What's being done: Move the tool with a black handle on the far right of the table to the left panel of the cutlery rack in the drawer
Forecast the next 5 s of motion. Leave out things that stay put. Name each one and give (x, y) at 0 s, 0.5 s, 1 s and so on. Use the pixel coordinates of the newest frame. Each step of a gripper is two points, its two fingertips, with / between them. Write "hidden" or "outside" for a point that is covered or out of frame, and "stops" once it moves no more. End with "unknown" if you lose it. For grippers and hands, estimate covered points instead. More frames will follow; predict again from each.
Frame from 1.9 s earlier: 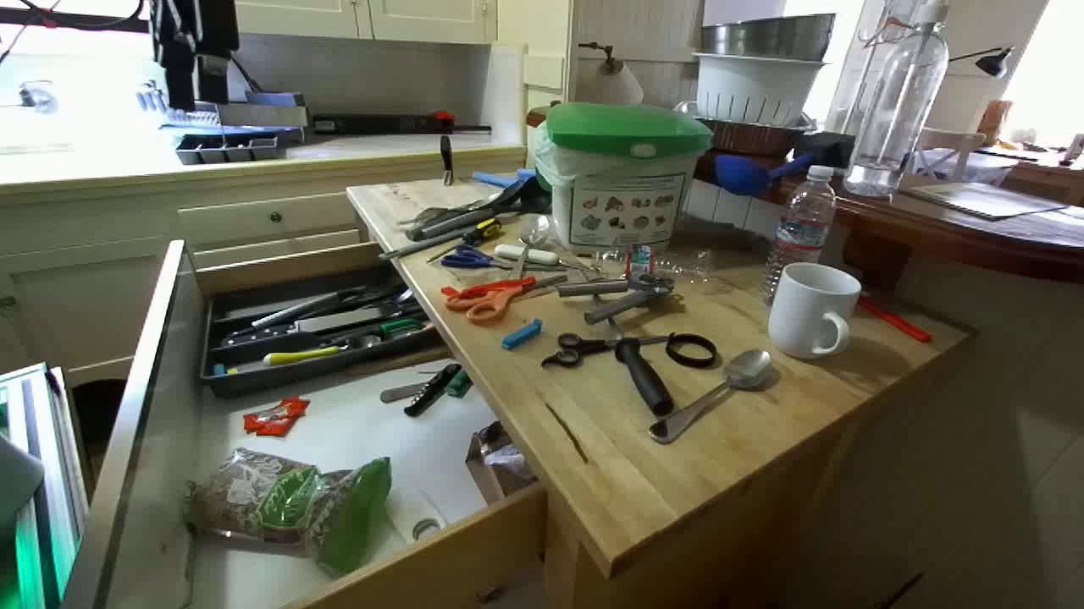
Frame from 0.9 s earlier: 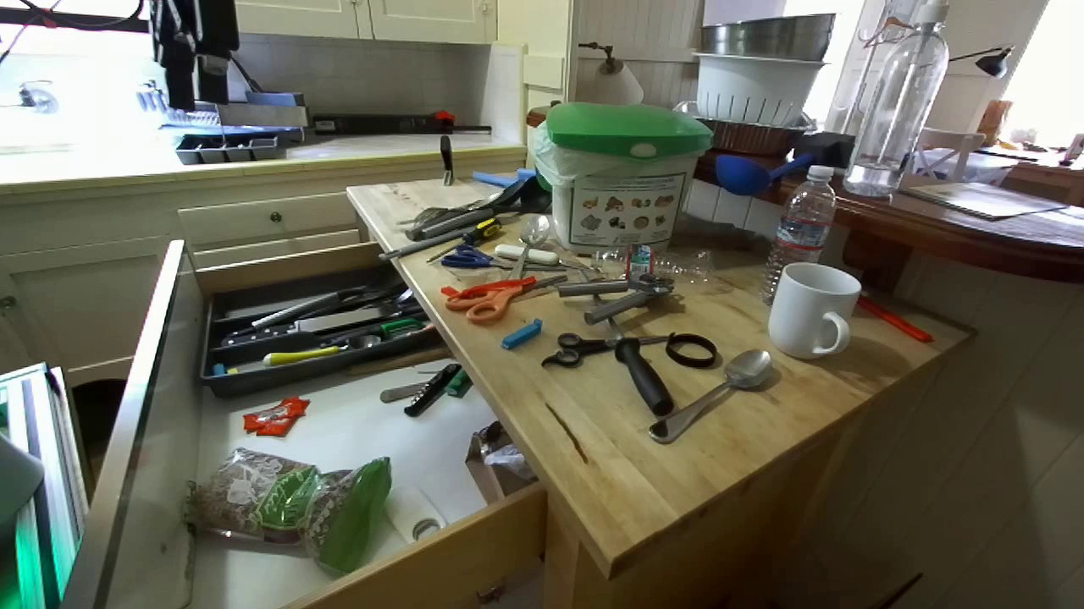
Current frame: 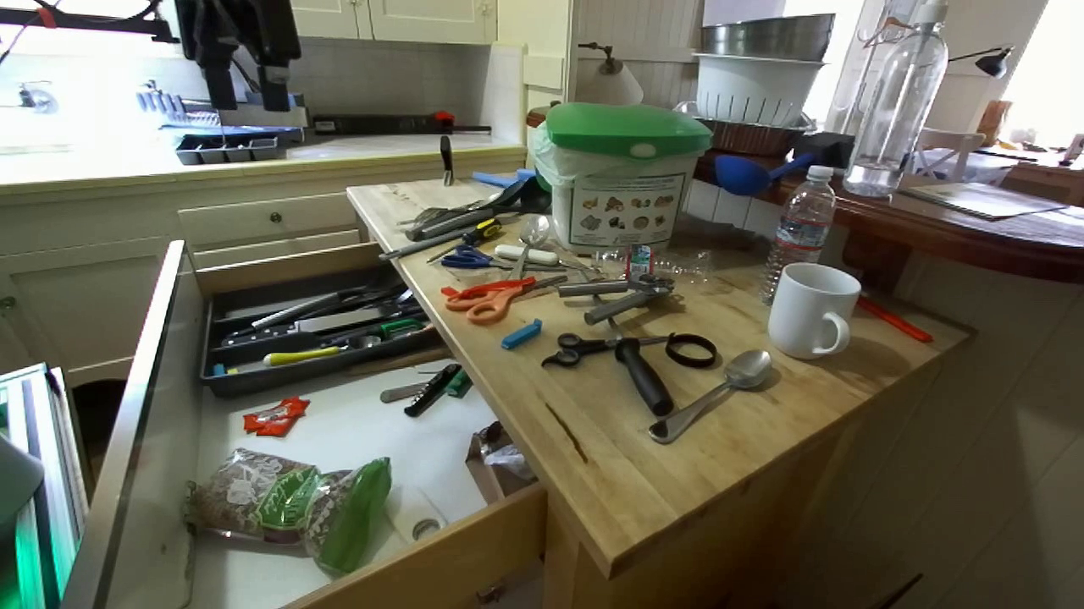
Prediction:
gripper: (278, 112)/(229, 112) (358, 109)/(282, 107) (361, 106)/(285, 105) (361, 106)/(285, 105) (385, 109)/(302, 106) (502, 129)/(414, 126) (574, 186)/(492, 181) (591, 213)/(506, 212) (645, 290)/(560, 296) (650, 301)/(573, 309) (665, 322)/(588, 326)

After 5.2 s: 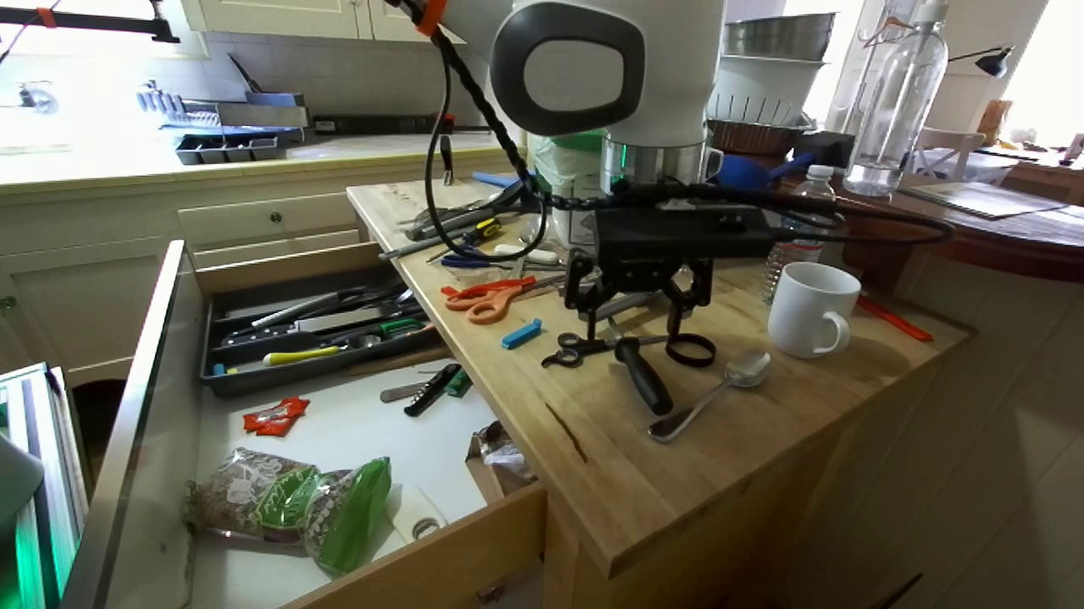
long metal tool with black handle: (627, 348) (627, 349) (637, 352) (641, 341) (671, 303) (662, 233) (537, 250) (448, 246) (371, 242) (369, 242) (356, 247)
empty clear plastic bottle: (654, 266) hidden hidden (677, 266) stops
gripper: (669, 336)/(594, 339) (661, 356)/(609, 357) (649, 371)/(629, 370) (646, 363)/(626, 364) (682, 329)/(653, 332) (683, 277)/(646, 284) (563, 275)/(529, 282) (444, 260)/(416, 262) (378, 251)/(354, 249) (377, 253)/(353, 251) (371, 258)/(348, 257)

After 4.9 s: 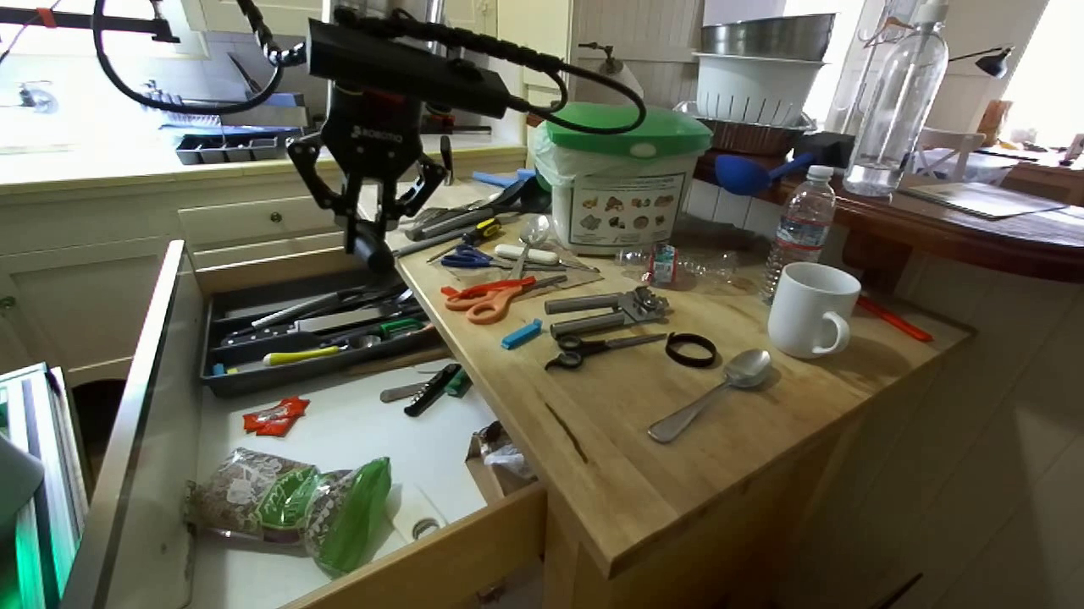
long metal tool with black handle: (368, 242) (292, 278) (274, 296) (285, 299) (284, 297) (282, 294) (282, 294) (284, 297) (286, 295) (294, 287) (297, 286)
gripper: (375, 255)/(352, 253) (296, 294)/(272, 293) (301, 300)/(282, 300) (297, 308)/(278, 308) (294, 308)/(276, 308) (293, 305)/(278, 305) (295, 296)/(282, 295) (307, 299)/(295, 298) (288, 306)/(276, 305) (304, 301)/(296, 297) (305, 279)/(298, 274)

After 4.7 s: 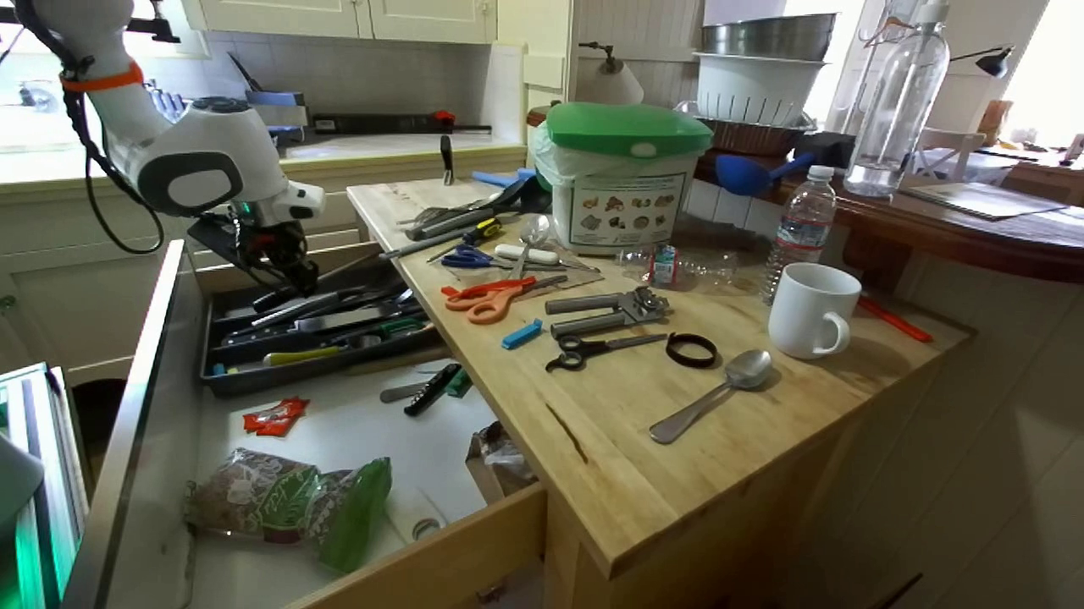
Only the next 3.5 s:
gripper: (308, 296)/(301, 291) (302, 279)/(295, 274) (316, 285)/(311, 278) (307, 299)/(302, 291) (312, 297)/(302, 279) (312, 315)/(299, 282) (298, 313)/(284, 287) (291, 288)/(270, 272)

